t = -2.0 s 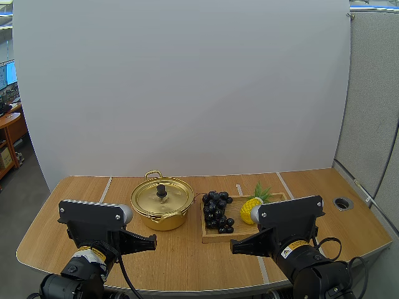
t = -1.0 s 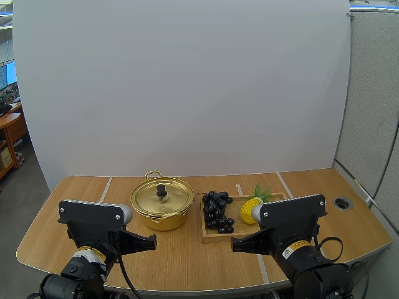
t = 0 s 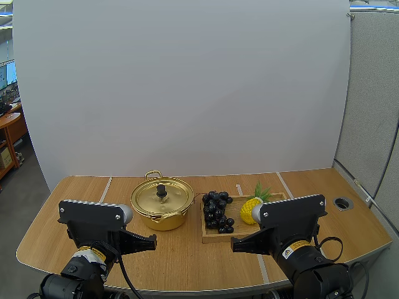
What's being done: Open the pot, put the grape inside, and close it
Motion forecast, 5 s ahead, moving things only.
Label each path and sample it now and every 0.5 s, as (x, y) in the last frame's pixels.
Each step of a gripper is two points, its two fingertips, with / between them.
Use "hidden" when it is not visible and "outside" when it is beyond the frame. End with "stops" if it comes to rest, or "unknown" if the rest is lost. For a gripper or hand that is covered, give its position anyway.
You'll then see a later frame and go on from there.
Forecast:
left gripper: (110, 210)/(114, 211) (110, 209)/(114, 210) (103, 184)/(107, 185) (90, 144)/(96, 144) (91, 133)/(98, 133) (111, 151)/(116, 151) (124, 165)/(129, 162) (124, 178)/(138, 164) (131, 185)/(147, 169) (143, 186)/(156, 176) (154, 188)/(166, 183)
right gripper: (263, 216)/(267, 215) (263, 216)/(267, 215) (266, 193)/(271, 192) (272, 155)/(277, 154) (275, 149)/(280, 148) (264, 177)/(269, 177) (262, 195)/(270, 194) (255, 197)/(279, 193) (250, 198)/(282, 193) (246, 198)/(279, 194) (243, 197)/(277, 194)

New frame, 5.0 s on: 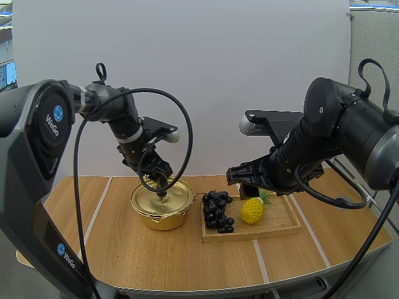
gold pot lid with black knob: (162, 196) (162, 196) (162, 196) (161, 186) (152, 106) (140, 34) hidden hidden hidden hidden hidden
left gripper: (154, 188)/(166, 183) (156, 189)/(166, 186) (158, 191)/(166, 188) (158, 183)/(166, 180) (148, 106)/(156, 102) (137, 34)/(145, 30) outside outside outside outside outside
right gripper: (243, 197)/(277, 194) (243, 197)/(277, 194) (243, 197)/(277, 194) (243, 197)/(277, 194) (243, 197)/(277, 194) (238, 195)/(272, 193) (225, 196)/(258, 196) (214, 201)/(243, 202) (207, 203)/(234, 203) (203, 213)/(228, 211) (207, 219)/(228, 218)

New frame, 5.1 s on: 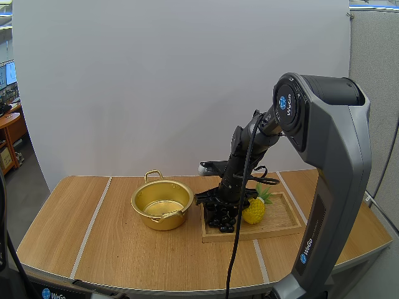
bunch of dark grapes: (219, 213) (216, 207) (215, 178) (175, 174) (163, 195) (163, 201) stops
right gripper: (208, 221)/(228, 219) (206, 213)/(220, 213) (203, 181)/(218, 179) (162, 178)/(178, 175) (152, 199)/(166, 196) (154, 208)/(168, 205) (151, 207)/(169, 203) (143, 197)/(171, 188) (148, 163)/(176, 155) (171, 143)/(208, 132) (220, 123)/(252, 122)

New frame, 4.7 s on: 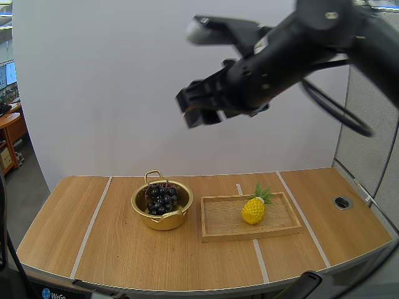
gold pot lid with black knob: hidden hidden hidden hidden (125, 21) (140, 85) (152, 147) (160, 180) (160, 188) (161, 194) (162, 196)
left gripper: outside outside outside outside (121, 19)/(130, 16) (137, 82)/(146, 79) (152, 143)/(160, 140) (158, 178)/(166, 174) (158, 185)/(165, 183) (159, 192)/(167, 189) (160, 195)/(167, 192)
right gripper: (189, 127)/(228, 117) (241, 121)/(268, 126) (282, 140)/(291, 141) (280, 155)/(288, 156) (279, 167)/(286, 168) stops

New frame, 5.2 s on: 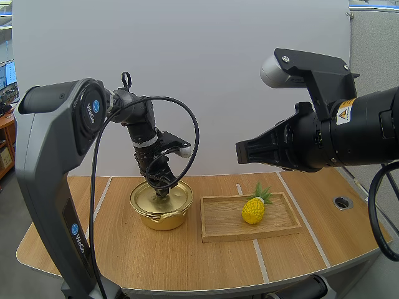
left gripper: (160, 195)/(167, 192) (163, 201)/(168, 186) (147, 140)/(156, 122) (130, 79)/(145, 58) (94, 39)/(117, 10) (69, 65)/(98, 35) (83, 110)/(102, 95) (94, 145)/(104, 136) (98, 149)/(107, 148) (93, 139)/(101, 138) (96, 147)/(103, 147)
right gripper: (282, 167)/(289, 168) (282, 167)/(289, 168) (281, 167)/(288, 168) (280, 167)/(286, 168) (277, 167)/(284, 168) (277, 167)/(284, 168) (281, 165)/(287, 166) (289, 136)/(297, 135) (275, 143)/(282, 141) (274, 132)/(281, 130) (271, 144)/(277, 143)

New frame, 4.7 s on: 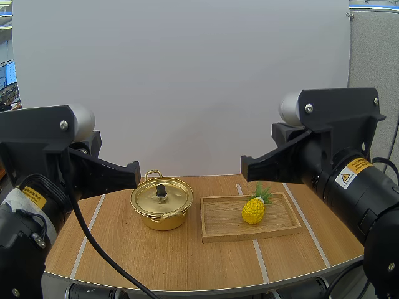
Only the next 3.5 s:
left gripper: (91, 135)/(99, 134) (99, 156)/(105, 155) (106, 176)/(112, 177) (114, 197)/(119, 198) (113, 206)/(117, 207) (113, 210)/(117, 211) stops
right gripper: (273, 127)/(280, 126) (269, 156)/(275, 155) (265, 185)/(270, 184) (261, 214)/(264, 213) (259, 218)/(263, 217) stops

